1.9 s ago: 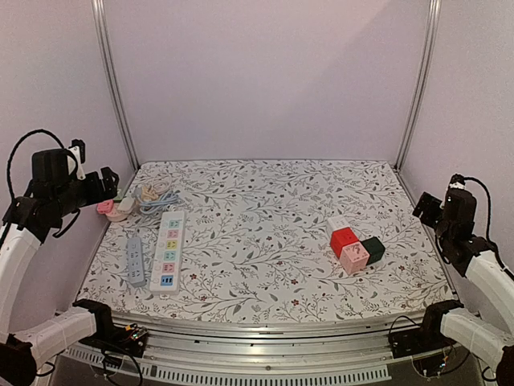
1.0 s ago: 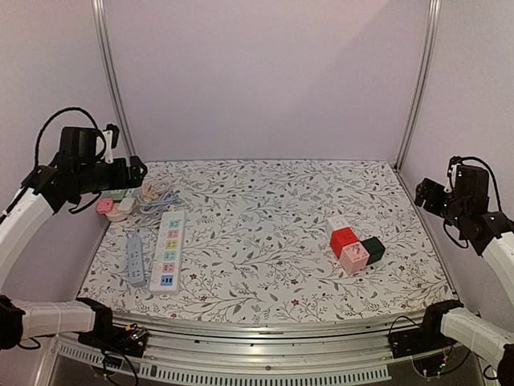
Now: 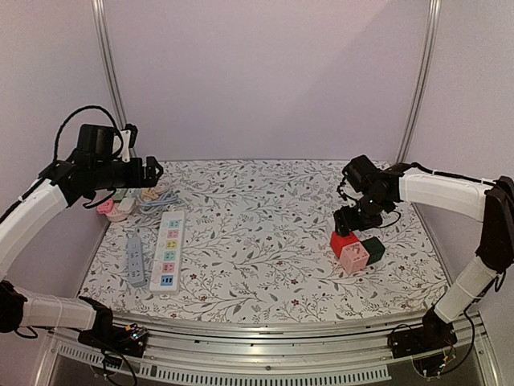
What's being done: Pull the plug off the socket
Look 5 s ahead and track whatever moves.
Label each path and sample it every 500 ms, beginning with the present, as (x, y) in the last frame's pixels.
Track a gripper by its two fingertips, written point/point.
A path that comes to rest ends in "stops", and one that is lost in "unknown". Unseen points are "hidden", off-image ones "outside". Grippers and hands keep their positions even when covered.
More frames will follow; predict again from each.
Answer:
white cube plug adapter: (337, 226) (337, 226) (329, 227) (304, 219) (277, 221) (266, 231) (258, 238) (256, 242) (257, 244) (251, 240) (240, 218)
red cube socket: (345, 242) (345, 242) (339, 244) (316, 237) (290, 239) (280, 248) (276, 252) (274, 256) (272, 260) (264, 257) (255, 235)
pink cube socket: (354, 257) (354, 257) (351, 258) (332, 252) (308, 257) (298, 265) (296, 268) (295, 271) (291, 276) (281, 273) (275, 250)
dark green cube socket: (372, 250) (372, 250) (368, 248) (347, 238) hidden hidden hidden hidden (303, 257) (295, 253) (286, 228)
robot's left gripper: (133, 172)/(163, 171) (138, 174)/(167, 174) (141, 176)/(170, 175) (186, 199)/(210, 199) (238, 220)/(256, 217) (247, 231)/(261, 223) (252, 239)/(265, 230) (255, 242)/(265, 234) (257, 244)/(265, 238) (247, 238)/(255, 232) (224, 202)/(231, 196)
robot's right gripper: (337, 233)/(359, 226) (334, 243)/(354, 234) (332, 244)/(348, 236) (308, 236)/(322, 224) (277, 248)/(289, 232) (271, 251)/(282, 235) (267, 258)/(278, 240) (266, 262)/(276, 243) (262, 263)/(277, 237) (263, 240)/(286, 213) (274, 219)/(296, 204)

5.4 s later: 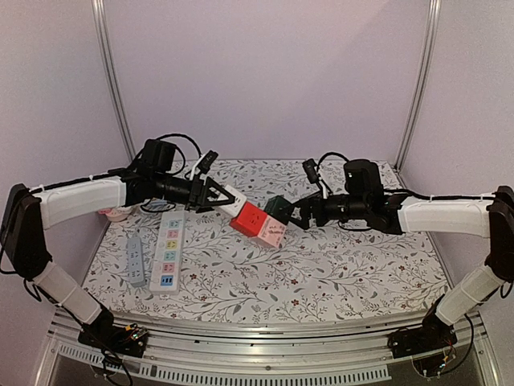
red cube socket: (249, 219) (251, 224) (252, 228) (254, 233) (253, 234) (252, 234) (250, 231) (248, 234) (246, 234) (242, 226) (242, 228)
pink cube socket: (271, 232) (273, 239) (275, 245) (276, 251) (275, 253) (274, 253) (271, 249) (271, 253) (269, 254) (265, 246) (265, 248)
dark green cube socket: (279, 210) (283, 216) (287, 223) (291, 229) (290, 231) (290, 231) (288, 228) (287, 230) (285, 230) (283, 223) (282, 225)
robot's left gripper: (228, 204)/(234, 200) (235, 207)/(238, 205) (234, 207)/(235, 207) (236, 209)/(237, 209) (236, 210)/(236, 211) (236, 212)/(236, 212) (231, 204)/(233, 207) (232, 208)/(232, 211) (230, 207)/(230, 211) (221, 194)/(221, 199) (223, 198)/(223, 201)
robot's right gripper: (279, 215)/(295, 206) (276, 220)/(284, 211) (281, 223)/(282, 217) (280, 230)/(279, 225) (281, 232)/(280, 226) (281, 235)/(280, 228) (278, 226)/(278, 220) (277, 234)/(276, 226) (276, 235)/(275, 226) (273, 220)/(273, 212) (274, 226)/(273, 217)

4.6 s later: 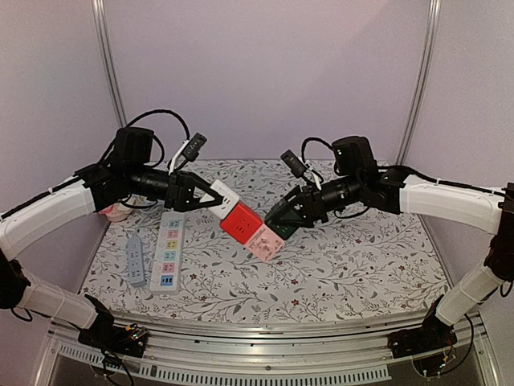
white cube plug adapter: (222, 199) (224, 205) (225, 206) (220, 196) (220, 195) (220, 205) (220, 205) (218, 195) (218, 195) (214, 193) (206, 182)
red cube socket: (241, 223) (242, 230) (243, 230) (239, 217) (239, 218) (236, 230) (236, 231) (235, 219) (235, 219) (232, 216) (235, 222)
pink cube socket: (264, 243) (265, 250) (265, 250) (262, 238) (263, 239) (260, 252) (259, 253) (259, 243) (261, 244) (260, 242) (263, 245)
dark green cube socket: (282, 221) (282, 227) (282, 227) (281, 217) (282, 218) (276, 230) (276, 230) (279, 222) (280, 223) (278, 221) (281, 225)
robot's left gripper: (221, 194)/(221, 198) (224, 201)/(224, 204) (224, 204)/(224, 208) (218, 191)/(219, 194) (218, 191)/(219, 194) (220, 199)/(220, 202) (220, 201)/(220, 204) (216, 190)/(218, 193) (216, 190)/(217, 193) (213, 190)/(214, 191) (207, 185)/(208, 186)
robot's right gripper: (273, 220)/(273, 212) (273, 230)/(273, 220) (272, 233)/(272, 223) (272, 216)/(274, 209) (273, 217)/(274, 210) (266, 234)/(266, 224) (266, 235)/(267, 225) (269, 222)/(271, 214) (271, 224)/(272, 216) (270, 225)/(271, 215) (269, 220)/(270, 210)

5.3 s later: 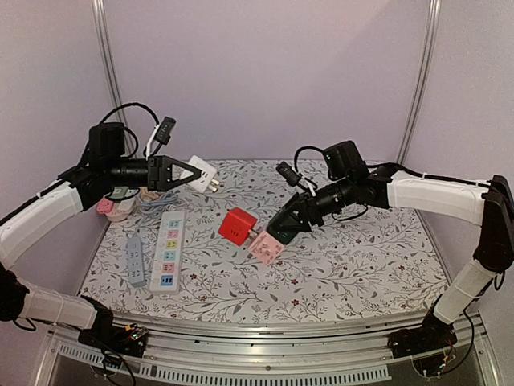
white cube plug adapter: (200, 175) (198, 169) (203, 183) (222, 201) (237, 212) (247, 222) (257, 222) stops
red cube socket: (238, 226) (245, 244) (247, 250) (247, 249) (247, 249) (247, 249) (247, 249) (248, 245) (247, 240) (246, 234) (244, 233)
pink cube socket: (266, 248) (272, 259) (275, 263) (275, 262) (274, 262) (274, 262) (274, 262) (276, 260) (276, 257) (276, 252) (276, 252)
dark green cube socket: (284, 228) (287, 238) (289, 242) (289, 241) (289, 241) (288, 241) (288, 241) (291, 239) (293, 236) (295, 231) (296, 230)
robot's left gripper: (199, 172)/(200, 174) (196, 164)/(197, 166) (196, 173)/(205, 172) (210, 200)/(223, 198) (235, 212)/(248, 211) (232, 221)/(249, 219) (228, 217)/(251, 215) (218, 180)/(237, 180) (226, 203)/(231, 210) (236, 221)/(242, 226) (243, 229)/(245, 233)
robot's right gripper: (274, 227)/(275, 219) (279, 243)/(282, 237) (280, 242)/(283, 236) (279, 241)/(283, 234) (279, 241)/(283, 235) (278, 241)/(282, 235) (279, 241)/(282, 235) (281, 240)/(284, 234) (284, 233)/(286, 226) (286, 230)/(287, 222) (287, 228)/(286, 221)

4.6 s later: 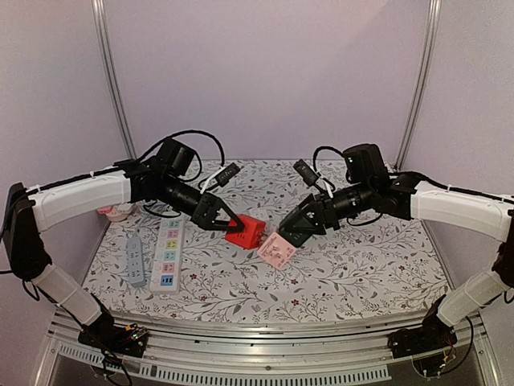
red cube socket: (245, 232) (243, 233) (243, 234) (244, 234) (241, 231) (237, 233) (234, 234) (232, 230) (231, 233) (232, 241) (237, 243)
pink cube socket: (276, 251) (276, 252) (277, 253) (278, 254) (275, 251) (270, 253) (267, 254) (265, 251) (263, 254) (262, 261) (269, 263)
dark green cube socket: (296, 230) (296, 230) (297, 231) (297, 232) (294, 230) (288, 231) (284, 231) (283, 228) (279, 231) (278, 237) (285, 239)
robot's left gripper: (238, 223)/(243, 228) (244, 230)/(245, 233) (245, 231)/(245, 233) (245, 232)/(245, 233) (239, 226)/(240, 227) (236, 229)/(238, 231) (234, 231)/(237, 233) (229, 220)/(230, 223) (230, 229)/(232, 231) (228, 233)/(232, 237) (236, 232)/(239, 238)
robot's right gripper: (286, 228)/(287, 221) (287, 228)/(286, 221) (288, 230)/(286, 224) (288, 231)/(287, 224) (284, 228)/(283, 221) (277, 234)/(277, 226) (274, 238)/(274, 229) (274, 227)/(273, 219) (269, 237)/(269, 228) (266, 243)/(267, 234) (274, 239)/(275, 230)

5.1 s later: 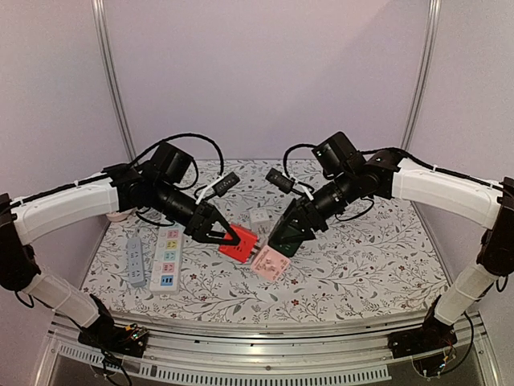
red cube socket: (238, 243) (235, 248) (234, 228) (228, 240) (241, 235) (247, 234) (249, 242) (251, 255) stops
pink cube socket: (270, 263) (271, 295) (270, 273) (283, 251) (290, 237) (291, 235) (292, 236) (293, 233) (285, 227) (267, 234) (249, 242)
dark green cube socket: (286, 239) (280, 271) (283, 253) (300, 236) (309, 227) (310, 225) (311, 226) (312, 223) (304, 216) (288, 220) (271, 225)
robot's left gripper: (236, 235)/(239, 241) (234, 240)/(235, 250) (231, 218)/(234, 230) (201, 237)/(218, 240) (230, 228)/(249, 228) (233, 232)/(251, 231) (232, 234)/(260, 233) (225, 220)/(254, 221) (217, 193)/(236, 204) (229, 220)/(230, 235) (232, 233)/(227, 248)
robot's right gripper: (273, 243)/(275, 234) (268, 279)/(271, 264) (270, 254)/(279, 242) (293, 215)/(305, 208) (300, 222)/(311, 213) (300, 222)/(311, 213) (301, 223)/(312, 214) (303, 219)/(315, 210) (292, 207)/(305, 203) (257, 205)/(268, 200) (250, 224)/(257, 217)

